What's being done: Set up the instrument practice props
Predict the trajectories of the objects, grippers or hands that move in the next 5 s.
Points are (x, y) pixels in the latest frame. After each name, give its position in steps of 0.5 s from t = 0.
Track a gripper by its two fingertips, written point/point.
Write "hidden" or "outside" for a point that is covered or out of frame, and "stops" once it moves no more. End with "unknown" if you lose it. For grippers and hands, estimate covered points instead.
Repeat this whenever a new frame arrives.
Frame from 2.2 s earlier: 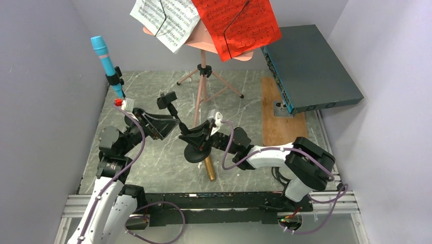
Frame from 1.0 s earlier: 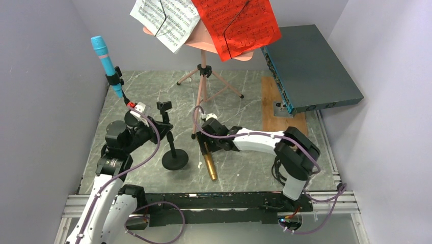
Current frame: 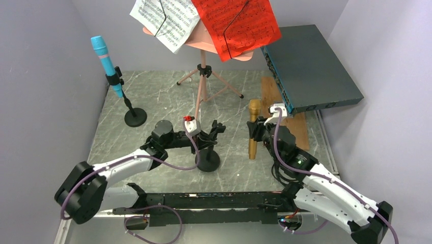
gold microphone: (254, 128) (253, 130) (242, 123) (222, 119) (200, 127) (178, 133) (161, 137) (156, 141) (157, 141) (160, 141) (164, 142)
robot's left gripper: (216, 140)/(216, 141) (213, 134)/(217, 153) (181, 135)/(192, 149) (182, 98)/(194, 110) (201, 107)/(206, 121) (188, 112)/(194, 121) (156, 115)/(166, 123) (159, 120)/(168, 127) (160, 120)/(169, 127) (162, 120)/(171, 127) (168, 121)/(177, 129)
robot's right gripper: (249, 122)/(256, 121) (249, 124)/(256, 123) (248, 119)/(254, 117) (214, 115)/(216, 108) (187, 138)/(186, 131) (199, 136)/(206, 116) (215, 156)/(221, 140) (197, 145)/(203, 135) (199, 130)/(201, 130) (190, 141)/(209, 127) (213, 140)/(222, 121)

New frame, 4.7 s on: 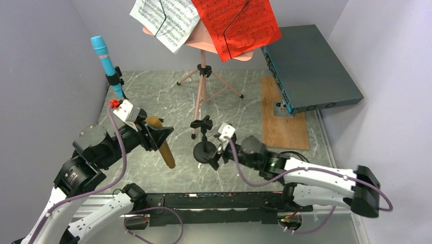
gold microphone: (161, 140) (166, 144) (171, 145) (176, 142) (177, 121) (188, 117) (193, 117) (195, 115) (196, 118) (193, 123) (184, 124)
robot's left gripper: (164, 120)/(174, 127) (171, 123)/(179, 132) (179, 129)/(185, 139) (185, 124)/(191, 135) (184, 102)/(192, 113) (200, 102)/(206, 114) (208, 104)/(214, 116) (205, 91)/(214, 101) (207, 103)/(215, 114) (206, 105)/(213, 117) (192, 116)/(206, 131)
robot's right gripper: (201, 155)/(214, 136) (209, 132)/(215, 111) (203, 133)/(205, 114) (202, 128)/(202, 119) (202, 127)/(202, 121) (203, 127)/(203, 120) (203, 127)/(204, 120) (206, 122)/(208, 115) (200, 137)/(205, 118) (204, 155)/(212, 140) (195, 147)/(204, 134)

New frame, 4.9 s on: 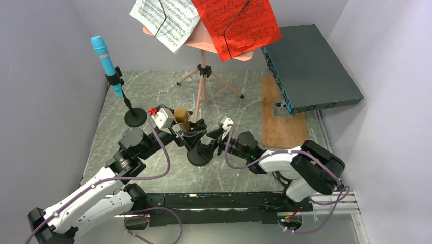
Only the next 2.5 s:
robot's left gripper: (192, 112)/(206, 129) (189, 116)/(204, 129) (181, 124)/(197, 135) (185, 126)/(201, 137) (162, 133)/(179, 143) (98, 93)/(123, 112)
robot's right gripper: (196, 148)/(205, 135) (191, 143)/(199, 132) (191, 144)/(199, 134) (191, 144)/(199, 134) (212, 137)/(227, 126) (299, 85)/(323, 82)

